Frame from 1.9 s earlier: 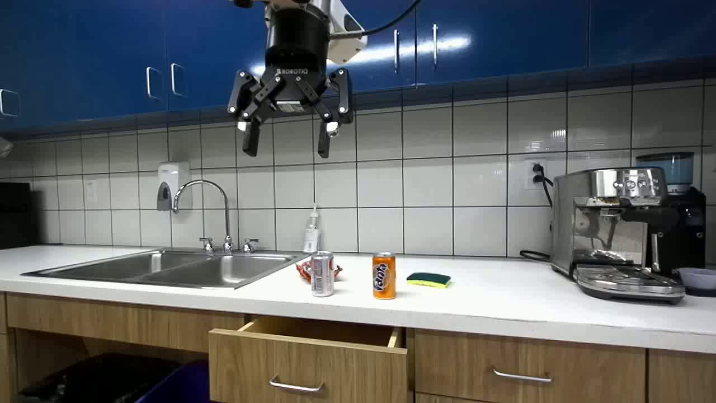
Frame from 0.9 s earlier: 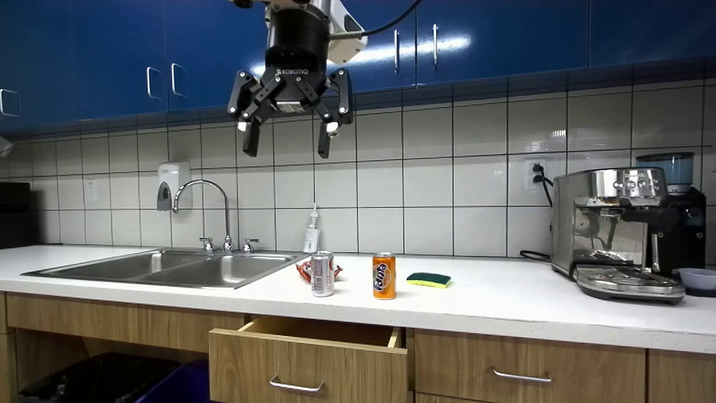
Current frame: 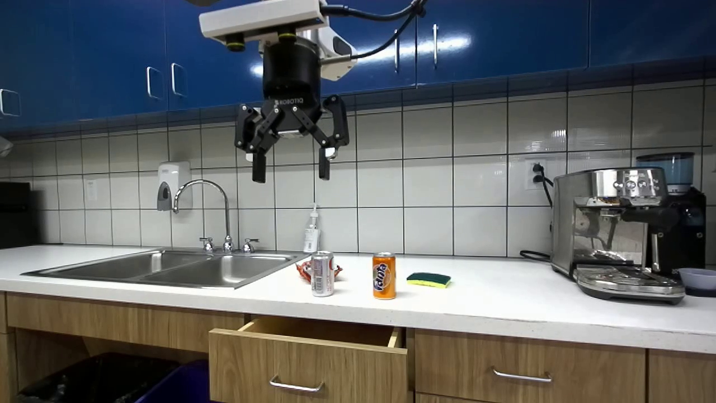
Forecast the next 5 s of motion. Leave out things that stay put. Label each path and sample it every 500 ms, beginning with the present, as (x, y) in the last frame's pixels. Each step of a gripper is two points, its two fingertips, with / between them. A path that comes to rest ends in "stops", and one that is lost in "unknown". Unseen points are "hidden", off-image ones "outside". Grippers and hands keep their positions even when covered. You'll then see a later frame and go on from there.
gripper: (325, 181)/(264, 184) (326, 205)/(269, 209) (335, 227)/(282, 231) (340, 246)/(291, 252) (335, 262)/(290, 267) (333, 280)/(291, 284) (329, 295)/(288, 298) (330, 306)/(291, 309) (331, 316)/(293, 320) (332, 323)/(295, 327) (333, 332)/(296, 334)

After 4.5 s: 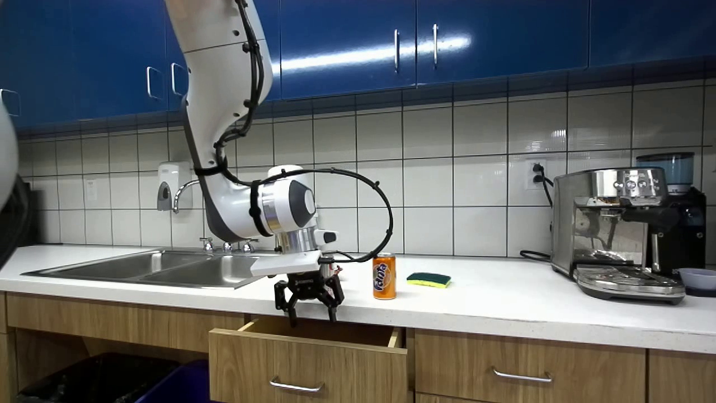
wooden drawer: (310, 360) (310, 360) (310, 360) (310, 361) (308, 362) (306, 363) (303, 365) (300, 366) (298, 366) stops
gripper: (332, 323)/(295, 327) (333, 331)/(296, 334) (331, 336)/(294, 338) (326, 344)/(289, 345) (321, 347)/(284, 347) (317, 350)/(280, 348) (307, 351)/(271, 347) (295, 361)/(258, 354) (290, 368)/(251, 360) (285, 374)/(245, 366) (278, 381)/(237, 373)

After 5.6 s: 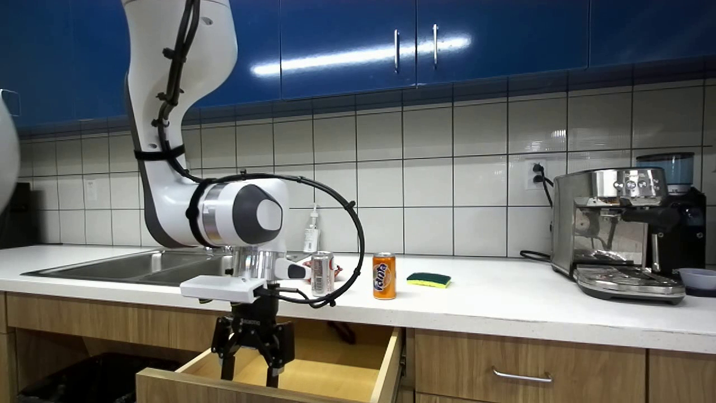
gripper: (271, 391)/(227, 383) (265, 399)/(219, 391) (269, 395)/(224, 386) (279, 386)/(233, 378) (301, 353)/(255, 349) (323, 304)/(279, 306) (341, 269)/(298, 275) (345, 250)/(305, 257) (347, 245)/(309, 253) (336, 242)/(298, 248) (334, 240)/(297, 245)

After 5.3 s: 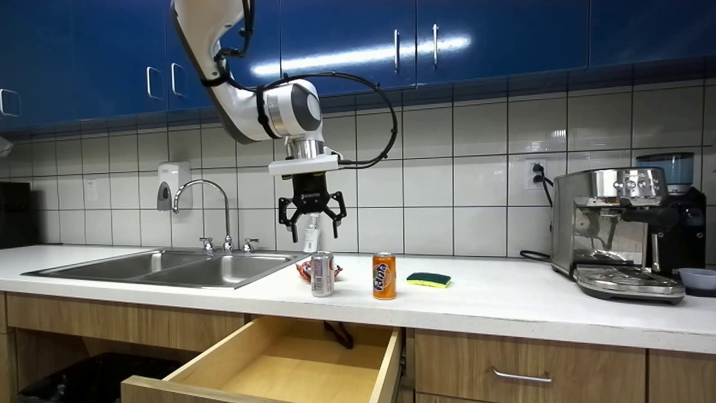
gripper: (335, 238)/(298, 243) (335, 239)/(298, 243) (334, 243)/(297, 247) (336, 250)/(300, 254) (339, 254)/(305, 258) (342, 256)/(309, 260) (341, 260)/(308, 264) (338, 264)/(306, 267) (330, 270)/(315, 271) (323, 272)/(321, 272) (333, 272)/(311, 273)

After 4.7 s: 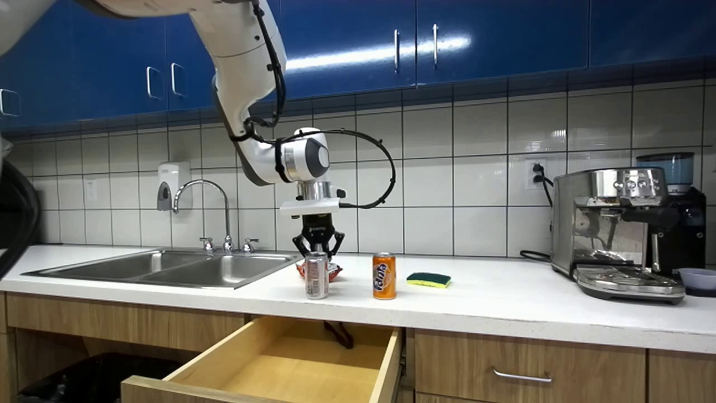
silver soda can: (317, 275) (315, 275) (313, 275) (312, 275) (310, 275) (309, 275) (305, 275) (295, 280) (285, 285) (277, 292) (273, 300)
gripper: (327, 272)/(318, 273) (335, 271)/(308, 273) (333, 274)/(299, 277) (329, 276)/(295, 278) (325, 278)/(298, 280) (323, 278)/(299, 280) (320, 275)/(295, 276) (312, 275)/(287, 277) (301, 286)/(274, 287) (291, 294)/(264, 296) (287, 304)/(259, 305)

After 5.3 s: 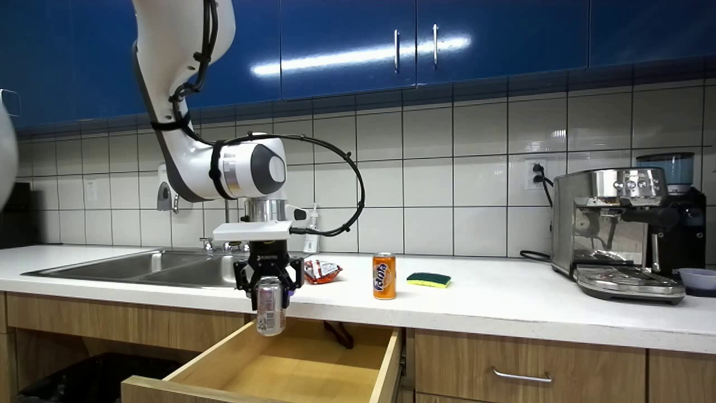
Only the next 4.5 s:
silver soda can: (270, 306) (267, 314) (268, 324) (274, 332) (279, 341) (282, 348) stops
gripper: (286, 308)/(257, 310) (284, 316)/(255, 317) (284, 326)/(255, 327) (287, 336)/(259, 336) (293, 343)/(266, 344) (297, 352)/(270, 352) (299, 354)/(272, 355) (303, 347)/(266, 349) (299, 338)/(262, 340) (295, 322)/(258, 325)

